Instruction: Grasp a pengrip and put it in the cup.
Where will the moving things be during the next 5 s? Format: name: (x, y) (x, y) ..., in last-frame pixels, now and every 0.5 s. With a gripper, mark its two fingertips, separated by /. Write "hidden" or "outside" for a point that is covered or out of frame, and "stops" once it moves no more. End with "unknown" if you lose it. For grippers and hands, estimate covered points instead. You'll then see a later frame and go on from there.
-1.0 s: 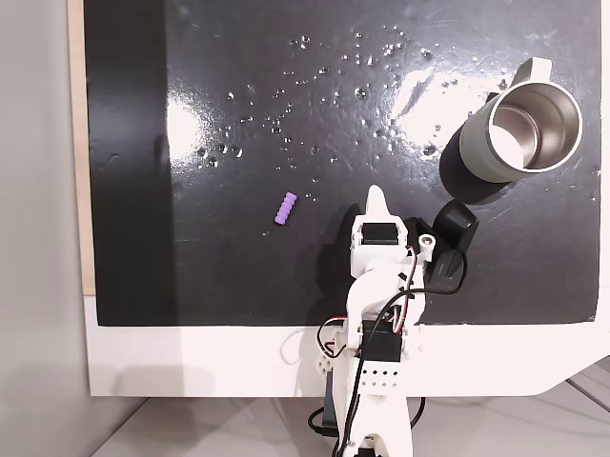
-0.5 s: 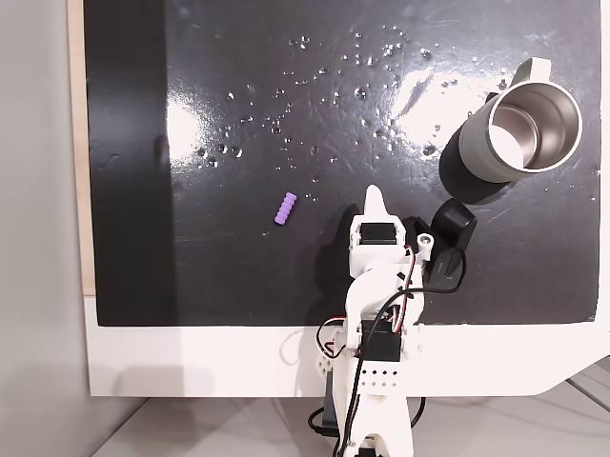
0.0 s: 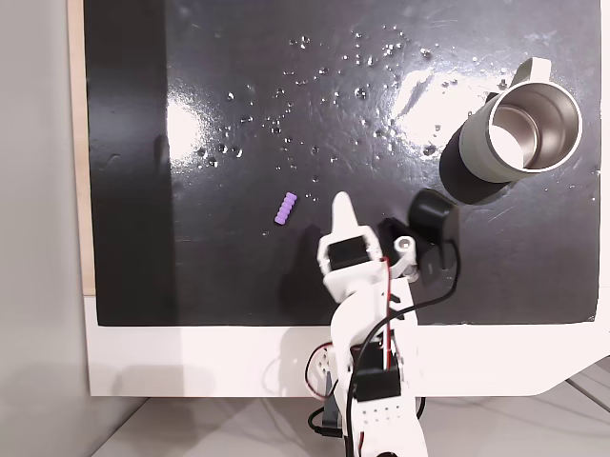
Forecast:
purple pen grip: (285, 208) (285, 208) (285, 208) hidden hidden hidden hidden hidden (414, 158) (495, 198) (573, 132)
gripper: (344, 202)/(344, 202) (281, 264)/(281, 264) (287, 242)/(261, 226) (310, 222)/(277, 203) (311, 208)/(282, 190) (300, 214)/(277, 204) (299, 223)/(298, 223) (317, 183)/(317, 183) (406, 172)/(406, 171) (484, 204)/(484, 204) (570, 131)/(569, 130)

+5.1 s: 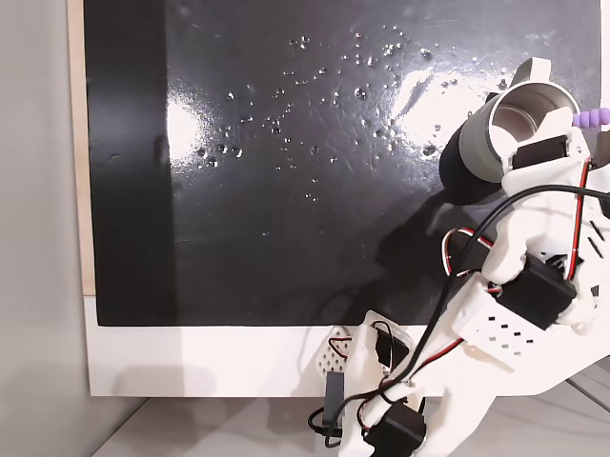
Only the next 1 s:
purple pen grip: (588, 119) (555, 112) (504, 125)
gripper: (573, 120)/(572, 119) (539, 113)/(539, 112) (540, 115)/(528, 68)

